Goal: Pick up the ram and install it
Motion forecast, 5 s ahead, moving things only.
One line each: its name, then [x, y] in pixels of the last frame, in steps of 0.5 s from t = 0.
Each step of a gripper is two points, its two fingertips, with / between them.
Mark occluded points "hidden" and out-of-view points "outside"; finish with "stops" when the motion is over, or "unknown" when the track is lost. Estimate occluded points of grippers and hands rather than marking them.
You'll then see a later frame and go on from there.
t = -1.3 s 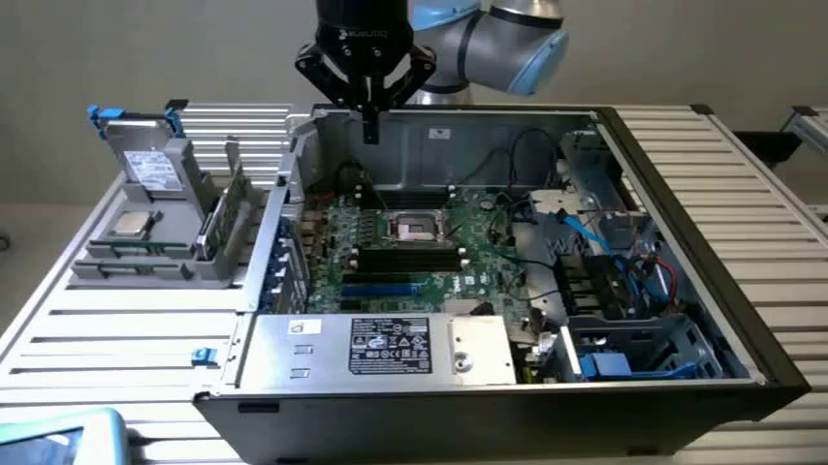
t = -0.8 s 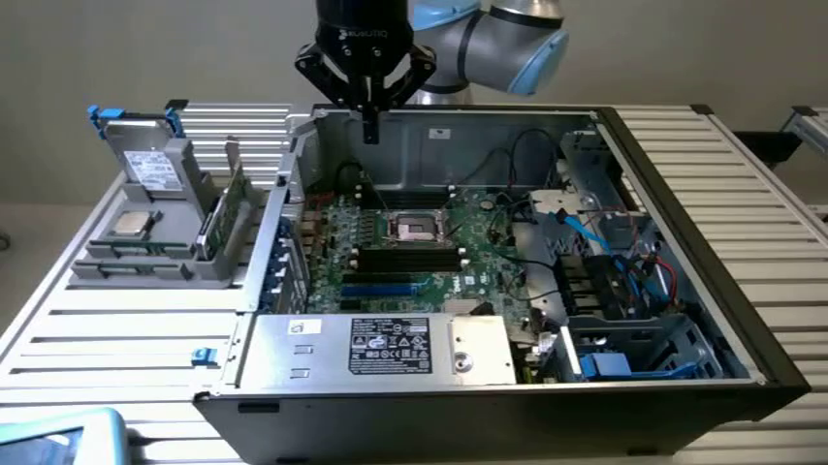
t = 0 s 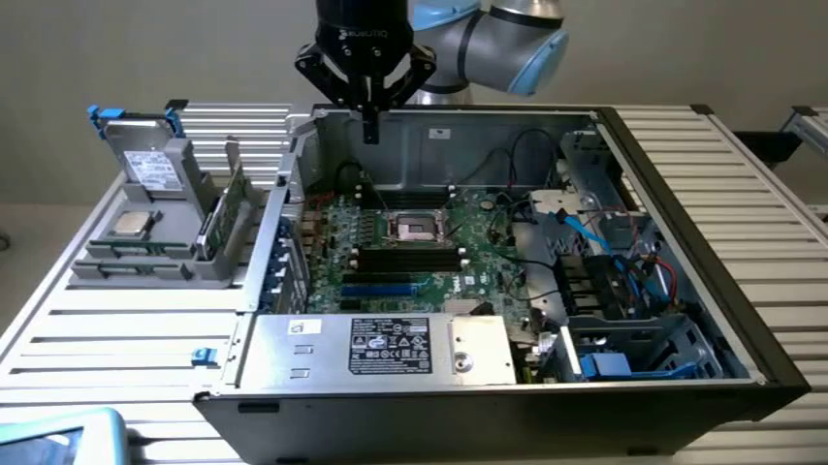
gripper: [373, 136]/[372, 136] [370, 136]/[369, 136] [351, 136]/[351, 136] [330, 136]/[329, 136] [309, 135]/[308, 135] [290, 134]/[289, 134] [273, 134]/[272, 134] [255, 133]/[254, 133] [237, 132]/[236, 132] [219, 131]/[218, 131] [201, 130]/[201, 130]

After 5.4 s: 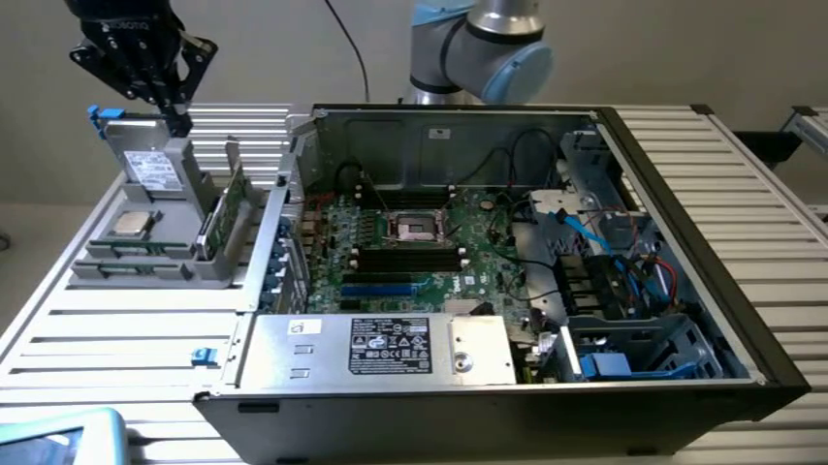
gripper: [187, 130]/[186, 130] [167, 128]/[166, 128] [146, 127]/[145, 127] [126, 126]/[125, 126] [106, 125]/[105, 125] [85, 124]/[84, 124] [68, 124]/[67, 124] stops

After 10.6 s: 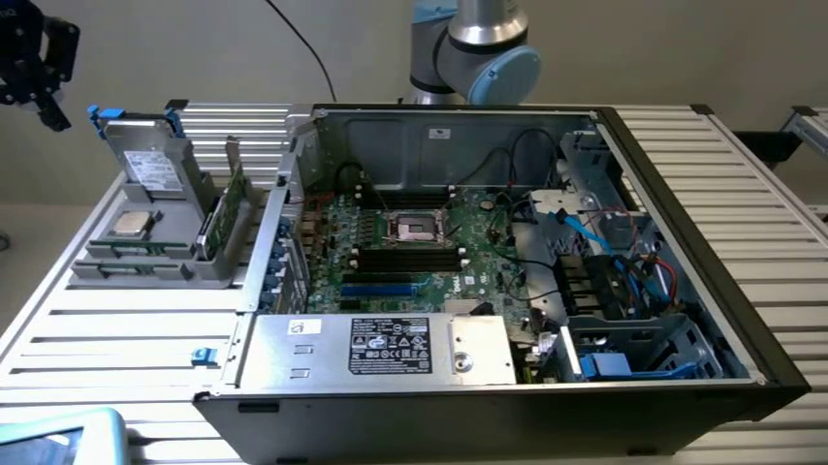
gripper: [59, 124]/[58, 125] [58, 125]/[57, 125] [57, 125]/[56, 125] [56, 125]/[56, 126] [56, 126]/[55, 126] [54, 127]/[54, 127] [54, 128]/[53, 128] [54, 128]/[53, 128] [58, 123]/[48, 133] [61, 119]/[44, 136] [62, 120]/[40, 140]

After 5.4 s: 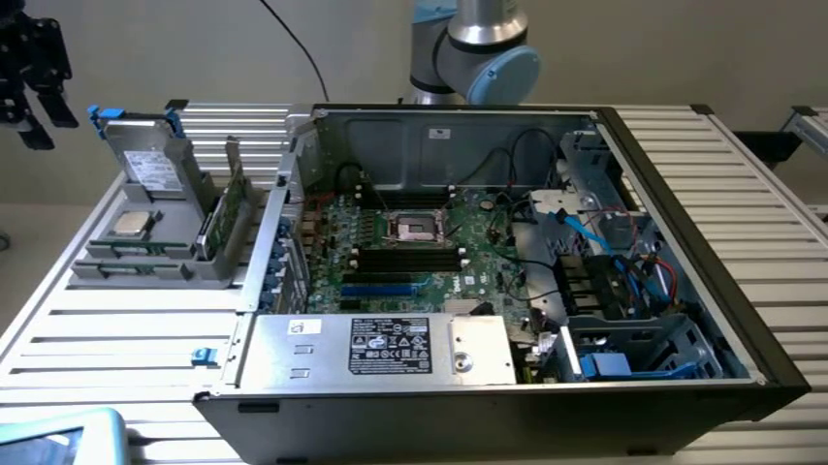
gripper: [65, 125]/[43, 145] [69, 134]/[47, 154] [73, 143]/[52, 164] [80, 152]/[60, 173] [88, 159]/[68, 180] [94, 167]/[75, 188] [102, 173]/[83, 195] [107, 180]/[89, 202] [111, 187]/[94, 209] [115, 193]/[98, 215] [118, 198]/[102, 220]

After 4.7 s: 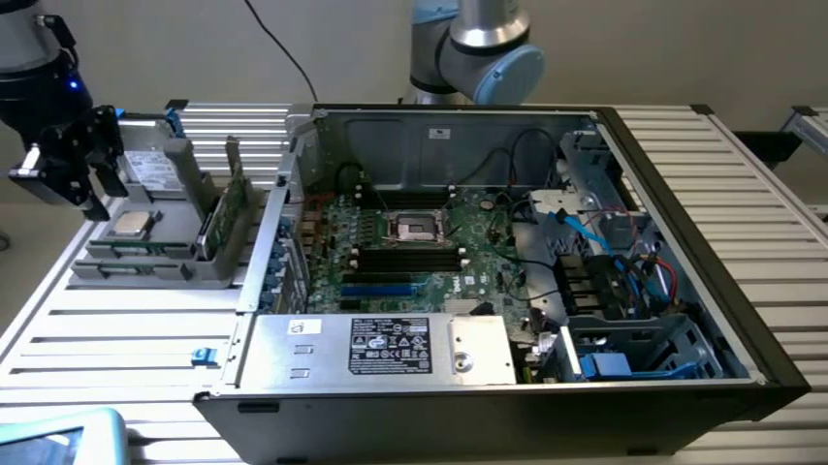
gripper: [116, 195]/[100, 217] [120, 200]/[103, 222] [123, 208]/[107, 230] [128, 216]/[112, 239] [133, 222]/[118, 245] [137, 228]/[121, 251] [139, 234]/[124, 257] [143, 239]/[129, 262] [146, 243]/[132, 266] stops

